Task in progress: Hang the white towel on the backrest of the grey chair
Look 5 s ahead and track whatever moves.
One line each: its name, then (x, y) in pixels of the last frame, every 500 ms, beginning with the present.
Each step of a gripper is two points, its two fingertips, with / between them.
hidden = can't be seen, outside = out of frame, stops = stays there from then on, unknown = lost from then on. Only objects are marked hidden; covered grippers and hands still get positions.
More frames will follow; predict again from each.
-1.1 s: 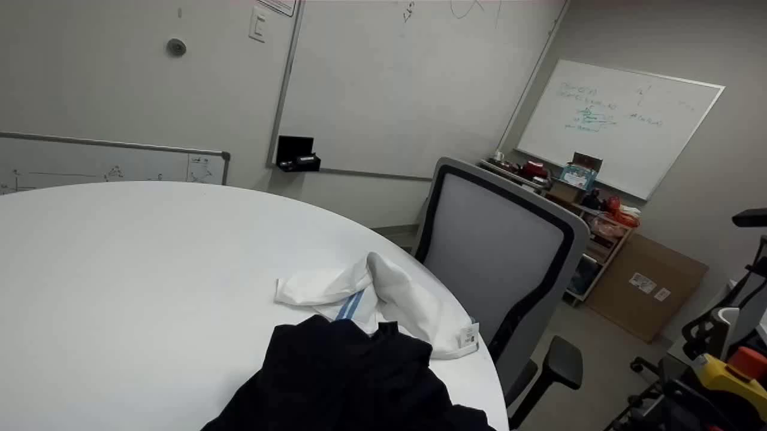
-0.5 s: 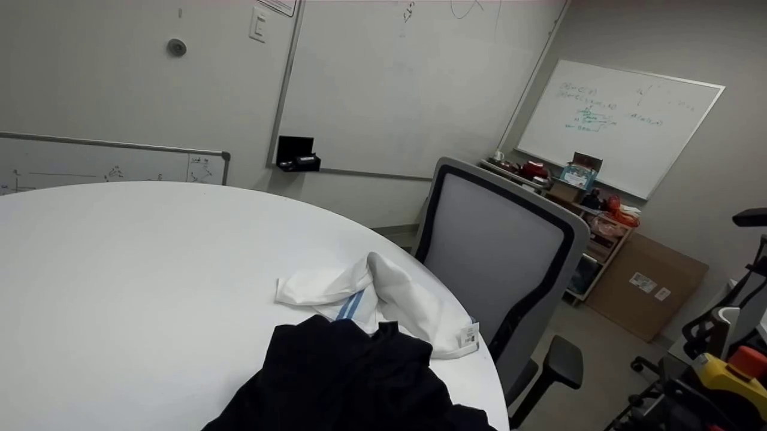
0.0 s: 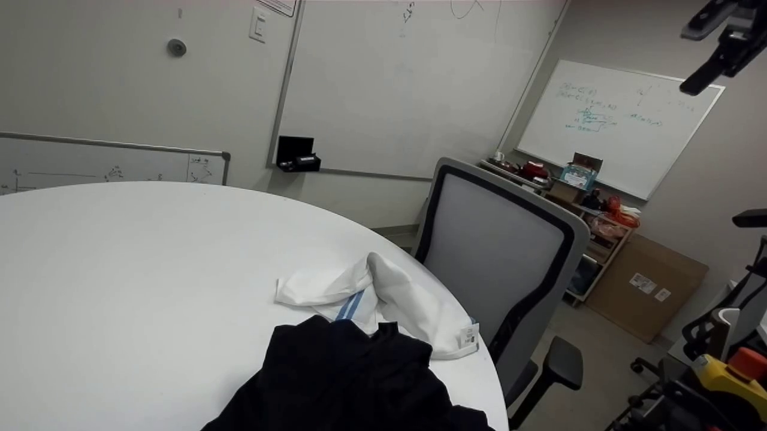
gripper: (687, 91)/(687, 42) (627, 159)/(601, 125) (598, 206)/(561, 176) (564, 233)/(526, 203) (540, 234)/(503, 206) (552, 256)/(514, 229) (538, 275)/(502, 246) (506, 302)/(470, 273) (477, 320)/(442, 291) (466, 329)/(432, 303) (448, 324)/(435, 312)

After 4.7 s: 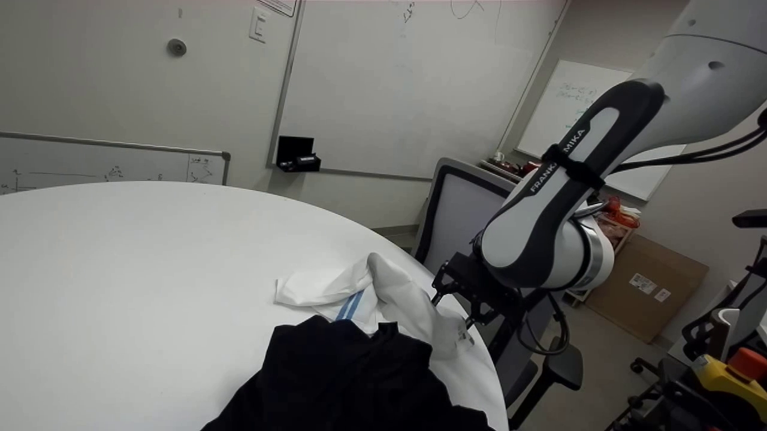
white towel with blue stripes: (381, 304) (377, 302) (384, 284) (393, 266) (408, 202) (426, 141) (475, 153) (522, 166) (527, 184) (517, 202) (507, 208)
gripper: (460, 328)/(432, 306) (443, 319)/(436, 314) (437, 287)/(435, 285) (448, 214)/(446, 212) (461, 119)/(459, 116) (474, 60)/(473, 56) (515, 64)/(514, 61) (572, 115)/(572, 113) (588, 146)/(587, 143) (564, 172)/(562, 170) (559, 190)/(549, 177)

